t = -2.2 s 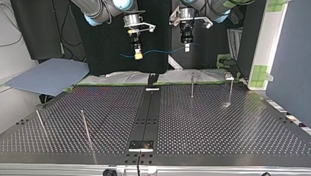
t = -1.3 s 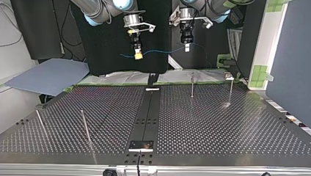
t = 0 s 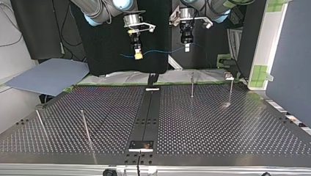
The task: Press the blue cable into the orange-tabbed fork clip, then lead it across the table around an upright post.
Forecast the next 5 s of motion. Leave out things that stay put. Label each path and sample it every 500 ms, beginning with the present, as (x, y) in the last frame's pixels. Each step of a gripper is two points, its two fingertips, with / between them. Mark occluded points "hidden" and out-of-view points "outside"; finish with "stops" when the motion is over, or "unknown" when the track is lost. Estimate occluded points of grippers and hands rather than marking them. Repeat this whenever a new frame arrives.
blue cable: (169, 52) (169, 52) (169, 52) (169, 52) (169, 52) (169, 52) (172, 49) (177, 42) (176, 45) (177, 52) (179, 58)
left gripper: (139, 59)/(139, 55) (139, 59)/(139, 55) (139, 59)/(139, 55) (139, 59)/(139, 55) (139, 59)/(139, 55) (140, 59)/(140, 55) (142, 58)/(142, 54) (147, 53)/(147, 49) (143, 58)/(143, 54) (146, 61)/(146, 57) (148, 65)/(149, 61)
right gripper: (187, 51)/(186, 47) (187, 51)/(186, 47) (187, 51)/(186, 47) (187, 51)/(186, 47) (187, 51)/(186, 47) (188, 50)/(187, 46) (191, 46)/(189, 42) (197, 37)/(195, 34) (199, 39)/(197, 35) (200, 48)/(199, 44) (202, 56)/(201, 52)

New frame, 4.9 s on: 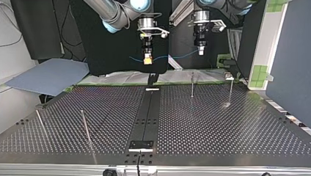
blue cable: (178, 57) (182, 61) (184, 61) (182, 61) (181, 65) (180, 69) (179, 73) (179, 75) (179, 74) (178, 75) (177, 77)
left gripper: (148, 64)/(148, 60) (151, 67)/(151, 64) (153, 66)/(154, 63) (153, 64)/(153, 61) (152, 67)/(152, 64) (149, 73)/(150, 69) (146, 77)/(146, 74) (146, 79)/(146, 75) (144, 77)/(145, 74) (143, 79)/(144, 75) (141, 82)/(142, 78)
right gripper: (201, 54)/(200, 51) (206, 59)/(205, 55) (209, 60)/(207, 56) (205, 63)/(203, 60) (204, 64)/(203, 61) (204, 68)/(203, 65) (203, 74)/(202, 70) (204, 76)/(203, 72) (203, 76)/(202, 72) (203, 78)/(202, 75) (204, 82)/(203, 79)

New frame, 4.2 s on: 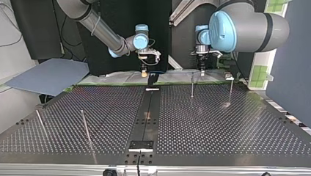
blue cable: (178, 74) (177, 76) (176, 77) (175, 79) stops
left gripper: (144, 77)/(145, 73) (142, 80)/(143, 76) (140, 83)/(141, 80) (138, 86)/(139, 83) stops
right gripper: (203, 76)/(201, 72) (204, 80)/(202, 76) (205, 84)/(203, 80) (206, 88)/(204, 84) (208, 85)/(207, 81) (206, 81)/(205, 77) (203, 78)/(202, 74) (200, 76)/(199, 72) (197, 73)/(196, 70) stops

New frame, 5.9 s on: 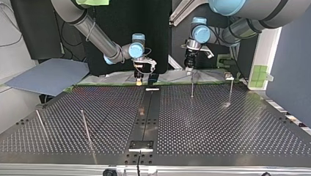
right gripper: (189, 74)/(188, 71) (187, 76)/(187, 73) (186, 79)/(185, 75) (185, 80)/(184, 77) (184, 82)/(184, 78) stops

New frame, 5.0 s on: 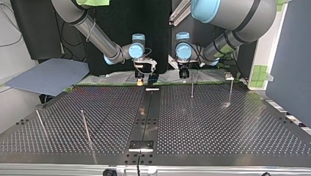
blue cable: (168, 82) (167, 82) (165, 85) (162, 91) (159, 99) (153, 109) (145, 119) (130, 128) (115, 133) (104, 132) (93, 132)
left gripper: (140, 86)/(140, 82) (139, 87)/(140, 84) (138, 91)/(139, 88) (136, 99)/(137, 95) (131, 109)/(133, 104) (123, 120)/(126, 114) (107, 132)/(113, 125) (85, 141)/(92, 133) (68, 144)/(76, 135) (60, 141)/(69, 133) (51, 140)/(61, 132)
right gripper: (185, 83)/(184, 80) (183, 84)/(182, 81) (179, 87)/(178, 83) (176, 92)/(175, 88) (172, 100)/(172, 96) (170, 111)/(170, 106) (167, 120)/(167, 115) (160, 128)/(160, 122) (150, 132)/(151, 126) (138, 131)/(140, 125) (126, 133)/(128, 127)

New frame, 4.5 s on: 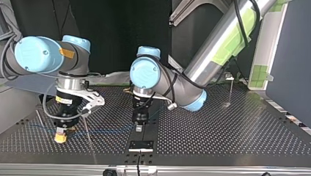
blue cable: (104, 132) (93, 132) (82, 132) (81, 132) (82, 129) (87, 128) (92, 127) (97, 125) (100, 123) stops
left gripper: (60, 141)/(69, 133) (51, 140)/(61, 132) (42, 138)/(52, 130) (41, 136)/(51, 129) (40, 134)/(50, 127) (50, 129)/(57, 123) (59, 124)/(65, 119) (69, 119)/(74, 114) (79, 115)/(84, 111) (82, 110)/(86, 106) (81, 103)/(86, 99)
right gripper: (138, 131)/(140, 125) (126, 133)/(128, 127) (114, 135)/(117, 129) (110, 136)/(114, 130) (111, 130)/(114, 124) (113, 129)/(116, 123) (115, 128)/(118, 122) (117, 128)/(119, 121) stops

